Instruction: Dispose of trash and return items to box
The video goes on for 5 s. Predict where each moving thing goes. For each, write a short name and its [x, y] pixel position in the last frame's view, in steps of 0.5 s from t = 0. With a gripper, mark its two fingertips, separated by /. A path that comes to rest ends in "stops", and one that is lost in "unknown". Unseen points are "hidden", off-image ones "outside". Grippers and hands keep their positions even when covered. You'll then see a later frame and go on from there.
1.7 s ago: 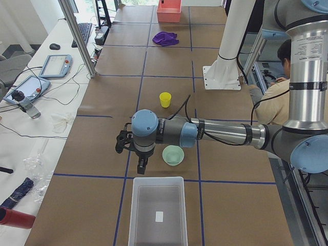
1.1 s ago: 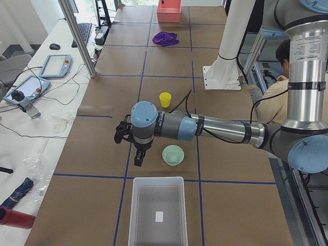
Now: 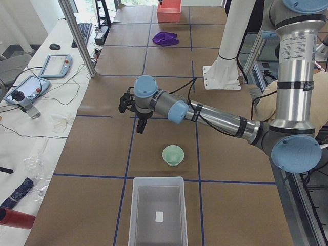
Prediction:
yellow cup: hidden hidden hidden [165, 99] [165, 99] [162, 98] [157, 95] [151, 106] [156, 158] [159, 188] hidden
robot's left gripper: [141, 131]/[147, 115] [154, 105]/[157, 93] [158, 102]/[159, 91] [160, 106]/[161, 96] [163, 107]/[165, 98] [166, 107]/[167, 102] [165, 100]/[165, 100] [150, 108]/[150, 108] [148, 166]/[149, 166] [154, 198]/[154, 198] [156, 202]/[156, 202]
robot's right gripper: [160, 5]/[159, 1] [160, 7]/[158, 3] [160, 7]/[159, 4] [160, 7]/[159, 4] [160, 7]/[159, 4] [160, 7]/[159, 4] [160, 8]/[159, 5] [163, 15]/[160, 13] [165, 24]/[164, 23] [165, 29]/[164, 27] [165, 29]/[164, 27]

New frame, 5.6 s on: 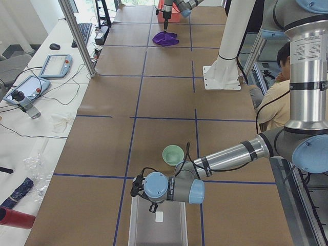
purple cloth: [166, 38] [166, 38] [166, 38] [165, 28] [164, 14] hidden hidden [171, 10] stops
robot's left gripper: [158, 201]/[158, 199] [153, 194]/[156, 188] [141, 171]/[145, 159] [141, 153]/[144, 141] [147, 144]/[149, 132] [149, 145]/[151, 133] [156, 152]/[157, 140] [166, 152]/[165, 141] [170, 150]/[169, 139] [171, 151]/[171, 141] [172, 153]/[171, 145]
robot's right gripper: [164, 34]/[164, 31] [164, 37]/[164, 34] [164, 37]/[164, 36] [163, 28]/[163, 28] [161, 5]/[161, 5] outside outside outside outside outside [157, 2]/outside

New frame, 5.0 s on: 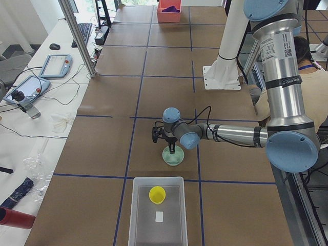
pale green bowl: [173, 155] [171, 155] [159, 156] [147, 162] [147, 194] [147, 226] [149, 230] stops
robot's left gripper: [172, 153]/[171, 145] [171, 150]/[171, 148] [164, 136]/[164, 135] [147, 155]/[147, 154] [148, 208]/[148, 207] [150, 220]/[150, 219] [151, 218]/[152, 217] [153, 217]/[154, 213] [145, 198]/[147, 190] [147, 161]/[149, 148] [147, 158]/[150, 141]
robot's right gripper: [157, 2]/outside [158, 3]/outside [158, 4]/[157, 1] [158, 6]/[158, 3] [159, 7]/[158, 4] [159, 7]/[158, 5] [160, 7]/[159, 5] [160, 7]/[159, 5] [160, 6]/[159, 4] [161, 6]/[160, 3] [164, 10]/[163, 7]

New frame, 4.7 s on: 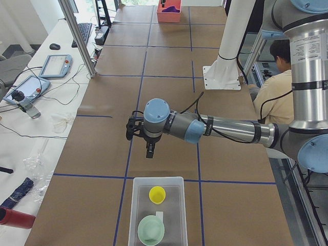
robot's left gripper: [149, 154]/[151, 138] [147, 161]/[150, 144] [156, 163]/[158, 146] [145, 161]/[148, 144] [149, 169]/[152, 151] [152, 174]/[155, 156] [153, 177]/[156, 159] [153, 178]/[156, 159] [150, 176]/[153, 158] [148, 175]/[152, 157] [146, 174]/[150, 156]

